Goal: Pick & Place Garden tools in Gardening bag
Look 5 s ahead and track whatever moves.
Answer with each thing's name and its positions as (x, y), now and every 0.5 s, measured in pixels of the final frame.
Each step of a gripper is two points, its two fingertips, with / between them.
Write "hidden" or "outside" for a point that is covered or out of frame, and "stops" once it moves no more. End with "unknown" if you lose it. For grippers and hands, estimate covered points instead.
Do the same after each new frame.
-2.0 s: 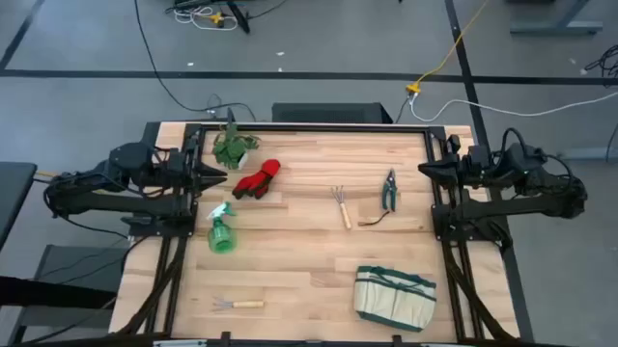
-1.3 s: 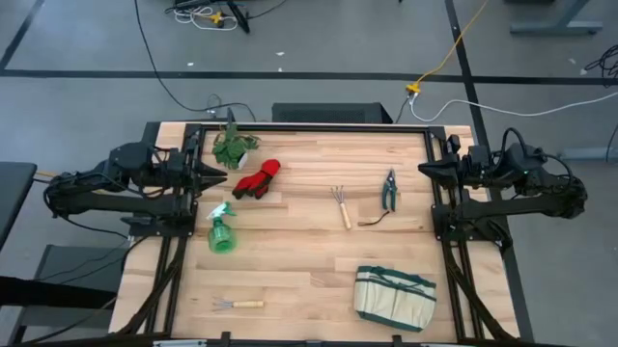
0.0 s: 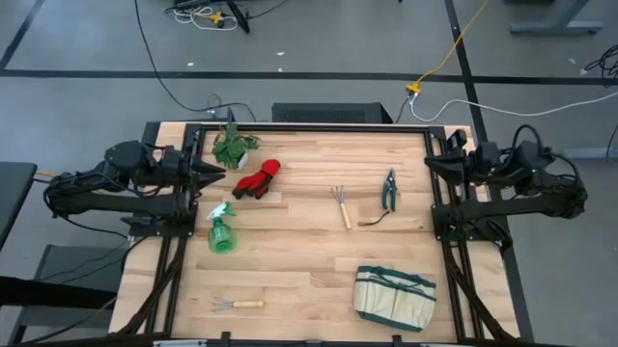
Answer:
robot's right gripper: (422, 161)/(422, 159) (398, 190)/(397, 188) (379, 231)/(378, 230) (385, 250)/(385, 249) (388, 269)/(388, 268) (388, 276)/(388, 275) (385, 282)/(388, 277) (382, 279)/(386, 273) (377, 280)/(381, 275) (381, 283)/(384, 277) (382, 284)/(385, 278)

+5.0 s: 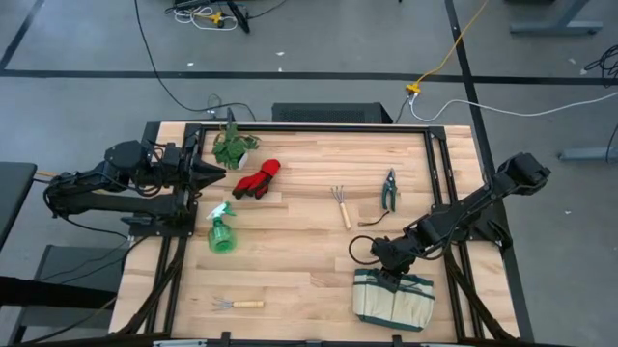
cream and green gardening bag: (393, 300) (393, 300) (389, 297) (378, 287) (352, 251) (329, 210) (316, 212) (305, 226) (304, 200) (312, 191) (309, 201)
robot's right gripper: (382, 284)/(385, 278) (384, 290)/(387, 285) (383, 287)/(383, 287) (371, 274)/(371, 274) (351, 246)/(351, 246) (335, 213)/(335, 213) (320, 214)/(320, 214) (316, 228)/(316, 228) (315, 198)/(315, 198) (313, 189)/(313, 189) (310, 205)/(310, 205)

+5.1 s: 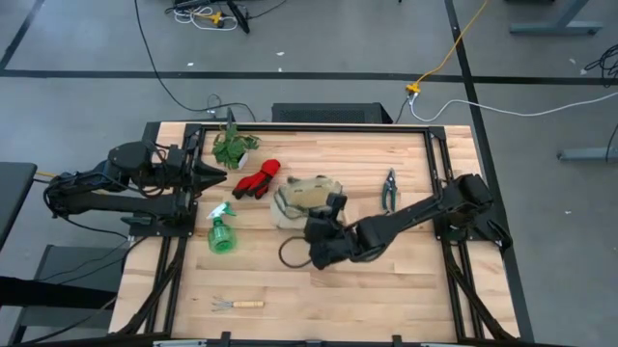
cream and green gardening bag: (308, 203) (309, 222) (311, 227) stops
robot's left gripper: (228, 174)/(228, 178) (228, 174)/(228, 178) (228, 174)/(228, 178) (249, 181)/(249, 184) (273, 194)/(274, 197) (286, 206)/(287, 209) (293, 212)/(294, 215) (295, 208)/(298, 218) (296, 212)/(300, 222) (291, 209)/(296, 219) (291, 207)/(294, 213)
robot's right gripper: (309, 213)/(309, 213) (308, 239)/(308, 239) (312, 252)/(312, 252) (312, 255)/(312, 255) stops

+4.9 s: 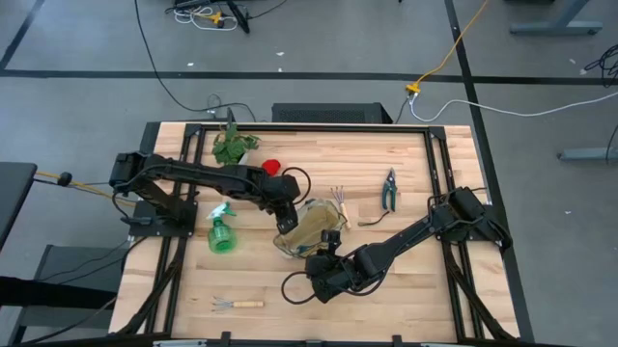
robot's left gripper: (290, 207)/(294, 215) (291, 206)/(292, 206) (289, 198)/(290, 198) (282, 188)/(282, 189) (283, 192)/(283, 193) (282, 191)/(285, 195) (282, 191)/(285, 197) (279, 186)/(283, 192) (277, 186)/(280, 193) (274, 185)/(277, 192) (254, 189)/(257, 196)
robot's right gripper: (310, 259)/(310, 257) (311, 265)/(311, 264) (313, 279)/(313, 278) (310, 287)/(310, 286) (310, 285)/(310, 283) (307, 279)/(307, 271) (305, 276)/(305, 267) (305, 273)/(305, 263) (305, 267)/(305, 258) (307, 260)/(307, 251) (313, 255)/(314, 245)

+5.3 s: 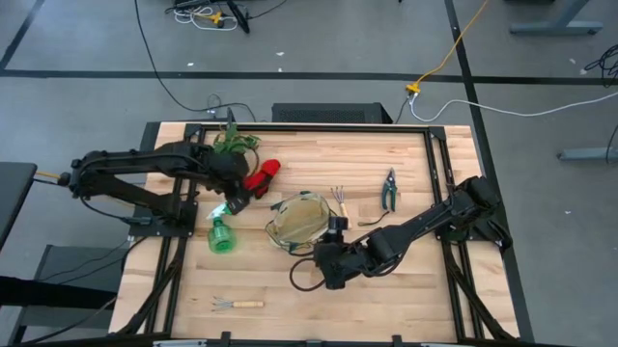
green spray bottle: (221, 230) (221, 230) (221, 230) (221, 230) (221, 230) (221, 230) (221, 230) (221, 231) (220, 235) (218, 239) (216, 242)
robot's left gripper: (238, 186)/(242, 193) (219, 185)/(225, 190) (214, 193)/(220, 198) (223, 211)/(228, 216) (211, 212)/(216, 217) (211, 210)/(217, 214) (212, 215)/(219, 219) (208, 212)/(220, 217) (208, 223)/(221, 227) (210, 227)/(224, 231) (214, 234)/(226, 239)
robot's right gripper: (317, 253)/(318, 244) (327, 249)/(328, 240) (333, 246)/(334, 237) (334, 246)/(335, 237) (333, 246)/(334, 237) (331, 247)/(333, 238) stops

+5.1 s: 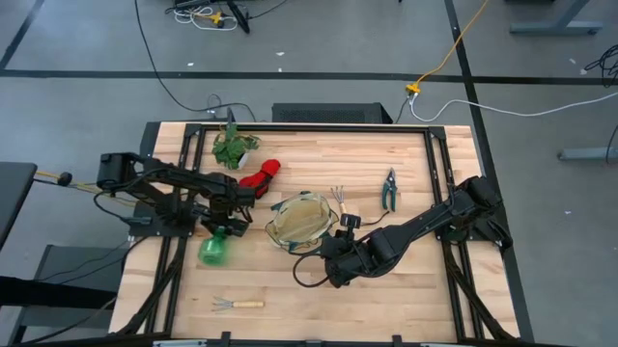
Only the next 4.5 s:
green spray bottle: (215, 243) (210, 243) (221, 231) (233, 219) (247, 213) (259, 210) (276, 211) (291, 214) stops
robot's left gripper: (215, 235)/(225, 239) (217, 234)/(224, 238) (229, 221)/(236, 225) (240, 205)/(246, 210) (259, 199)/(263, 205) (270, 194)/(272, 202) (283, 196)/(284, 205) (300, 202)/(301, 212) (304, 203)/(304, 214) (300, 206)/(300, 216)

